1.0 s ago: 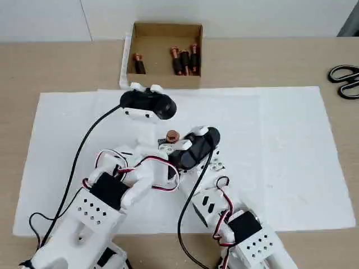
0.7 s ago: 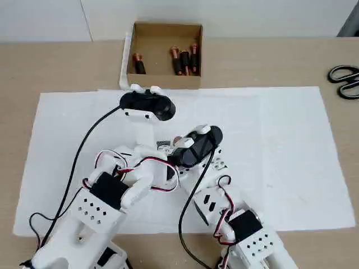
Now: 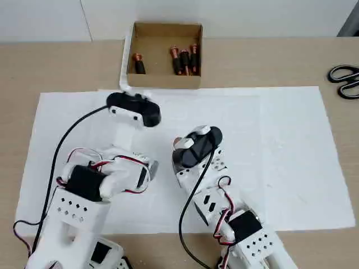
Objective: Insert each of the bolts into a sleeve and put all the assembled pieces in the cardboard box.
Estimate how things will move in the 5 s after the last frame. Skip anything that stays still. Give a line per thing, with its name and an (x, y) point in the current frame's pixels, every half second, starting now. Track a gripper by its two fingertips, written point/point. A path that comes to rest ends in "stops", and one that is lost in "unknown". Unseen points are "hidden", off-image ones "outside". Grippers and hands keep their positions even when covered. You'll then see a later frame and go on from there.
copper bolt with black sleeve: (178, 151) (196, 121) (194, 90) (174, 70) (166, 64) stops
left gripper: (142, 145)/(158, 162) (95, 144)/(117, 154) (75, 143)/(101, 150) (76, 145)/(101, 152) (76, 146)/(101, 153) (67, 136)/(94, 140) (44, 151)/(77, 150) (26, 176)/(63, 170) (48, 158)/(78, 154) (65, 154)/(91, 151) (77, 154)/(100, 153)
right gripper: (173, 153)/(183, 148) (191, 123)/(202, 119) (188, 93)/(200, 89) (168, 73)/(179, 69) (158, 67)/(174, 61) (163, 41)/(182, 35) (181, 36)/(212, 21) (209, 63)/(254, 40) (243, 108)/(275, 96) (243, 131)/(267, 125) (248, 147)/(270, 144)

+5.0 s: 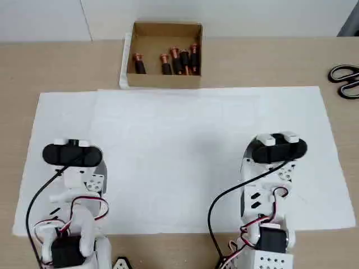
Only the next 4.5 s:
left gripper: (77, 154)/(100, 153) (99, 170)/(107, 170) stops
right gripper: (248, 147)/(270, 144) (247, 164)/(255, 163) stops

